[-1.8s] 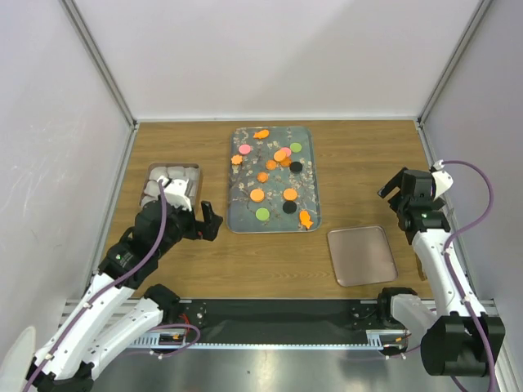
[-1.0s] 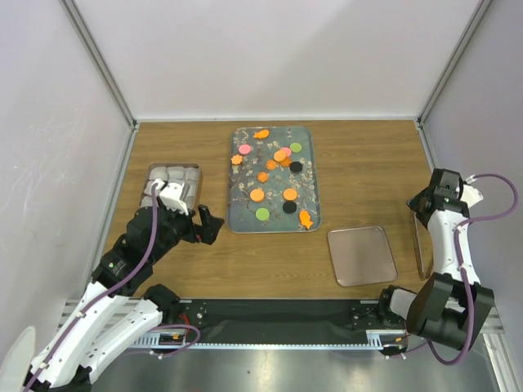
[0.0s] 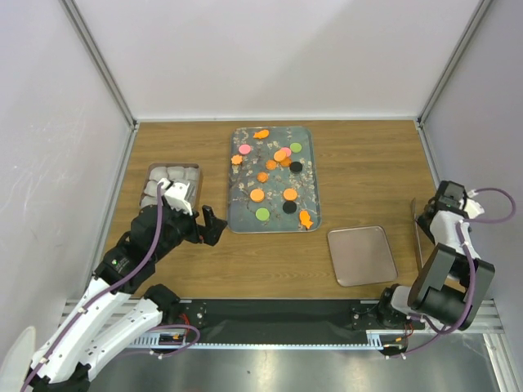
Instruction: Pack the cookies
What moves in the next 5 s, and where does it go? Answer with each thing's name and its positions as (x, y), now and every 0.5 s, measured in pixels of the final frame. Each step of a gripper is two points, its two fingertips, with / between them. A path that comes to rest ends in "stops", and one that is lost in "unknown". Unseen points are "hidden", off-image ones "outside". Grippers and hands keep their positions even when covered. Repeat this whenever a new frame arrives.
metal tongs: (424, 238) (424, 238) (424, 238) (424, 238) (415, 239) (408, 234) (374, 187) (309, 152) (273, 139) (257, 141) (250, 149)
square bronze tin lid: (361, 256) (361, 256) (361, 256) (361, 256) (352, 255) (342, 251) stops
robot's left gripper: (200, 213)/(226, 221) (201, 214)/(227, 222) (202, 214)/(228, 222) (205, 216)/(231, 224) (205, 216)/(231, 224) (204, 216)/(231, 223) (211, 214)/(237, 219) (243, 185)/(260, 188) (250, 171)/(260, 172) (260, 167)/(261, 167) (260, 167)/(260, 166)
robot's right gripper: (426, 228)/(439, 244) (408, 219)/(423, 231) (405, 219)/(421, 230) (407, 219)/(420, 228) (413, 220)/(415, 221) (414, 219)/(415, 219) (398, 175)/(398, 176) (297, 125)/(297, 125) (271, 111)/(272, 112) (257, 110)/(257, 110) (247, 127)/(247, 127)

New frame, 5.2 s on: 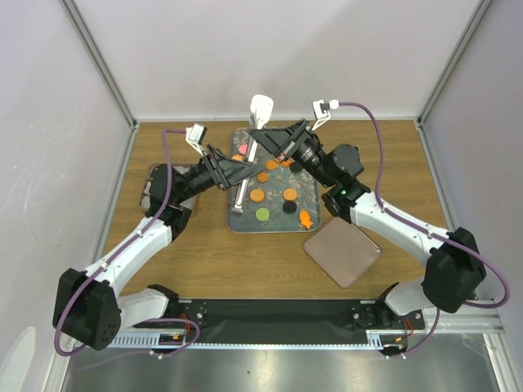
metal tongs: (251, 154) (255, 156) (261, 152) (259, 152) (257, 152) (257, 153) (258, 154) (261, 157) (262, 163) (258, 166) (242, 183)
robot's left gripper: (261, 168)/(260, 167) (261, 171)/(261, 169) (260, 172)/(261, 171) (260, 173)/(261, 171) (260, 173)/(261, 171) (260, 174)/(261, 172) (261, 174)/(262, 172) (261, 177)/(262, 175) (260, 181)/(263, 179) (251, 178)/(258, 176) (231, 197)/(243, 197)
robot's right gripper: (251, 130)/(251, 130) (260, 130)/(260, 131) (268, 126)/(268, 126) (266, 127)/(266, 128) (261, 129)/(261, 129) (260, 130)/(260, 130) (260, 130)/(260, 130) (267, 134)/(269, 135) (284, 137)/(295, 145) (323, 156)/(345, 166) (340, 169)/(364, 176)

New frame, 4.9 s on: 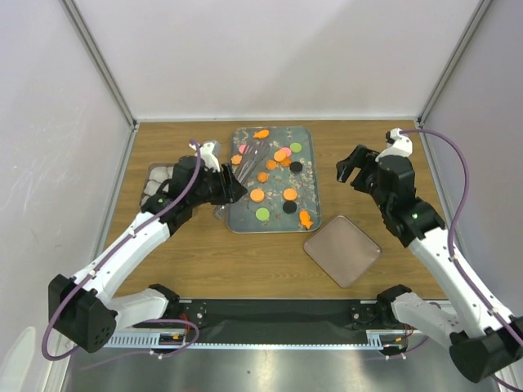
metal tongs: (243, 177) (241, 200) (242, 212) (244, 214) (243, 215) (239, 204) (207, 190) (162, 180) (159, 188) stops
robot's left gripper: (235, 191)/(246, 190) (230, 211)/(243, 213) (232, 222)/(244, 224) (235, 221)/(248, 225) (234, 223)/(245, 227) (237, 215)/(247, 218) (204, 194)/(214, 195) (158, 192)/(168, 189) (154, 197)/(163, 194) stops
robot's right gripper: (339, 163)/(363, 171) (339, 172)/(362, 177) (337, 174)/(359, 179) (337, 174)/(359, 179) (337, 175)/(359, 179) (337, 175)/(359, 179) (337, 176)/(358, 180) stops

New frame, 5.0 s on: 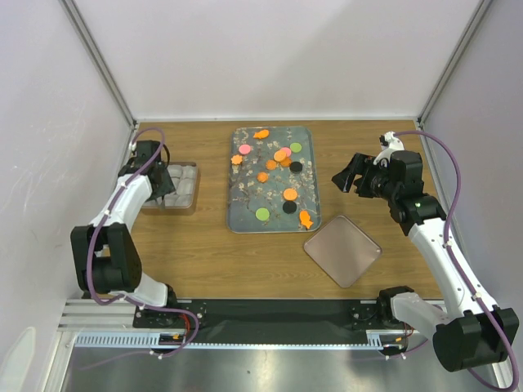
metal tongs: (161, 188) (184, 176) (243, 180) (250, 186) (252, 190) (253, 192) (253, 189) (237, 175) (187, 178) (172, 185) (172, 188)
robot's left gripper: (155, 197)/(167, 192) (176, 185)/(189, 182) (233, 190)/(245, 192) (241, 197)/(253, 199) (243, 197)/(255, 200) (242, 199)/(253, 202) (244, 197)/(252, 200) (237, 186)/(246, 188) (172, 186)/(182, 184) (167, 194)/(176, 191) (166, 196)/(176, 193)

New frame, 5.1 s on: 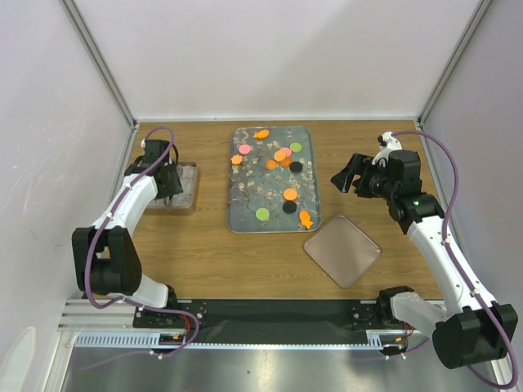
metal tongs: (172, 188) (172, 188) (169, 181) (212, 183) (255, 201) (271, 208) (274, 209) (275, 209) (274, 207) (257, 190) (181, 177)
round orange cookie: (290, 194) (290, 194) (290, 194) (290, 194) (290, 194) (290, 194) hidden hidden hidden hidden (185, 151)
robot's left gripper: (166, 196)/(176, 193) (165, 196)/(178, 193) (163, 192)/(175, 188) (202, 189)/(214, 189) (248, 213)/(260, 217) (263, 214)/(275, 219) (265, 212)/(277, 218) (265, 215)/(277, 221) (266, 214)/(276, 219) (250, 191)/(259, 194) (174, 190)/(185, 188)

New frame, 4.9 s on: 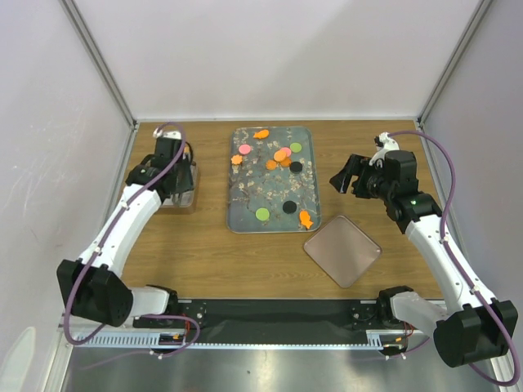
metal tongs: (181, 176) (182, 183) (182, 187) (183, 189) (183, 189) (182, 187) (199, 184) (232, 203) (247, 226) (248, 229) (248, 230)
round orange cookie: (185, 151) hidden hidden hidden hidden hidden hidden hidden (190, 173) stops
robot's left gripper: (177, 186)/(188, 184) (177, 192)/(187, 190) (177, 195)/(187, 193) (179, 196)/(189, 194) (178, 197)/(190, 194) (178, 196)/(190, 194) (186, 189)/(199, 188) (234, 221)/(246, 225) (238, 235)/(250, 240) stops

